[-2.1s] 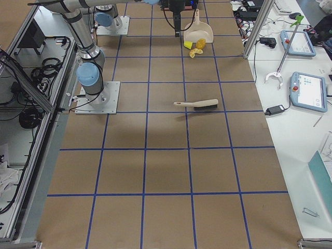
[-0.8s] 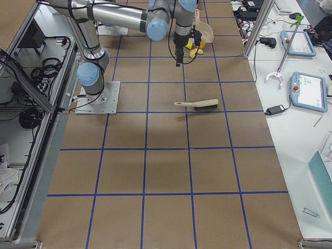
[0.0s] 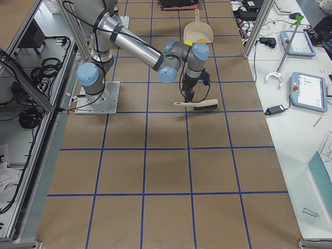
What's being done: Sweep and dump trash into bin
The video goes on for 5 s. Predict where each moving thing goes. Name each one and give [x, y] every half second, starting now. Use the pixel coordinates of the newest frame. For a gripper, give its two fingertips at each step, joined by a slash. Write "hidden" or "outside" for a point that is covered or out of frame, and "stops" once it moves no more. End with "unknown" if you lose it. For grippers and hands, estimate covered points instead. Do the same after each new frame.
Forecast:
cream hand brush: [200, 105] [200, 105] [200, 105] [200, 105] [200, 105] [200, 103] [200, 101] [198, 91] [194, 76] [192, 68] [189, 62]
robot's left gripper: [202, 0]/[194, 5] [206, 9]/[196, 12] [208, 15]/[198, 16] [203, 18]/[193, 18] [201, 20]/[191, 19] [199, 22]/[189, 21] [199, 24]/[189, 23] [199, 25]/[190, 24] [197, 25]/[191, 25] stops
robot's right gripper: [183, 91]/[186, 102] [181, 97]/[184, 107] [179, 100]/[181, 109] [178, 103]/[179, 108] [177, 103]/[179, 108] [178, 104]/[178, 107] [178, 103]/[179, 106] [175, 92]/[175, 95] [172, 72]/[172, 74] [170, 63]/[170, 64] [169, 56]/[169, 57]

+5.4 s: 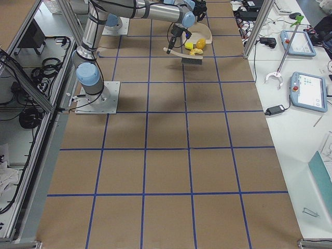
cream hand brush: [187, 57] [187, 56] [187, 54] [187, 53] [188, 51] [189, 49] [190, 47] [188, 43] [187, 40] [185, 37] [186, 36]
yellow sponge: [189, 46] [189, 46] [189, 46] [189, 46] [190, 45] [192, 45] [193, 43] [192, 40] [191, 36] [190, 33] [190, 33]
toy croissant: [196, 52] [196, 52] [196, 52] [197, 52] [199, 51] [201, 50] [202, 48] [201, 46] [200, 44] [199, 42] [198, 42]
robot's right gripper: [168, 53]/[167, 54] [168, 51]/[168, 52] [168, 50]/[168, 51] [169, 49]/[169, 50] [170, 47]/[169, 48] [171, 45]/[170, 47] [171, 44]/[171, 45] [171, 41]/[171, 43] [169, 37]/[168, 38] [167, 33]/[166, 35] [165, 29]/[165, 31]

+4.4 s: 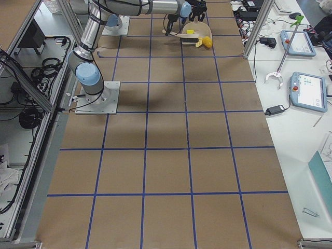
cream hand brush: [185, 37] [186, 36] [186, 35] [192, 39] [202, 48] [207, 51] [209, 53] [206, 51] [202, 49] [199, 46] [197, 42]
orange toy potato: [207, 42] [207, 43] [206, 44] [206, 44] [206, 44] [206, 44] [206, 44] [206, 43] [205, 41] [204, 39] [203, 36]
robot's right gripper: [167, 34]/[166, 36] [165, 29]/[165, 31] [164, 28]/[164, 30] [173, 37]/[173, 39] [183, 47]/[184, 49] [191, 54]/[192, 56] [191, 54]/[193, 56] [188, 52]/[189, 54] [184, 49]/[185, 51] [181, 46]/[182, 48] [178, 42]/[179, 44]

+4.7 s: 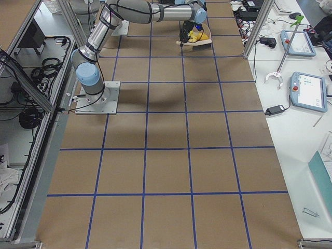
cream hand brush: [198, 45] [196, 41] [194, 37] [194, 36] [197, 42] [199, 57] [202, 72] [203, 83] [204, 93] [205, 102] [205, 105]
beige dustpan: [197, 32] [197, 32] [197, 32] [197, 32] [197, 31] [199, 28] [200, 25] hidden hidden hidden hidden
orange toy potato: [204, 37] [203, 35] [202, 33] [202, 32] [203, 31] [204, 28] [206, 25] hidden hidden hidden hidden
robot's left gripper: [195, 26]/[194, 26] [195, 26]/[194, 25] [195, 25]/[194, 25] [196, 25]/[194, 25] [196, 26]/[194, 25] [196, 26]/[195, 26] [197, 22]/[196, 22] [199, 15]/[198, 15] outside outside outside
robot's right gripper: [180, 45]/[181, 46] [177, 40]/[178, 42] [174, 36]/[175, 38] [174, 34]/[175, 36] [178, 36]/[178, 39] [182, 45]/[182, 47] [181, 61]/[181, 64] [180, 86]/[180, 89] [184, 97]/[184, 100] [183, 100]/[184, 103] [181, 103]/[182, 106]

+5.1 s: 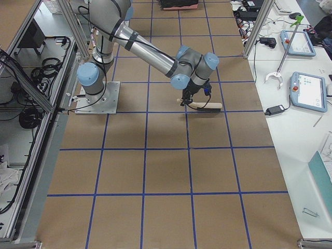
robot's right gripper: [181, 102]/[181, 106] [180, 101]/[180, 104] [179, 101]/[179, 104] [180, 102]/[180, 105] [180, 103]/[180, 106] [180, 103]/[180, 106] [180, 102]/[180, 107] [180, 101]/[181, 107] [184, 92]/[186, 103] [185, 77]/[187, 88] [182, 56]/[184, 67]

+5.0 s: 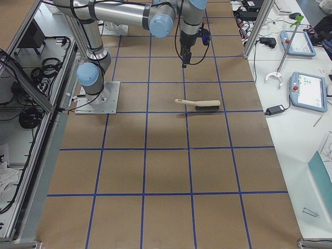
beige dustpan: hidden hidden [197, 13] [196, 22] [195, 26] [195, 28] [195, 29] stops
robot's left gripper: outside outside [195, 6]/[194, 6] [195, 15]/[194, 14] [195, 19]/[194, 19] [195, 21]/[194, 21] stops
robot's right gripper: [182, 56]/[184, 68] [179, 39]/[180, 49] [178, 32]/[178, 42] [178, 29]/[179, 39] stops

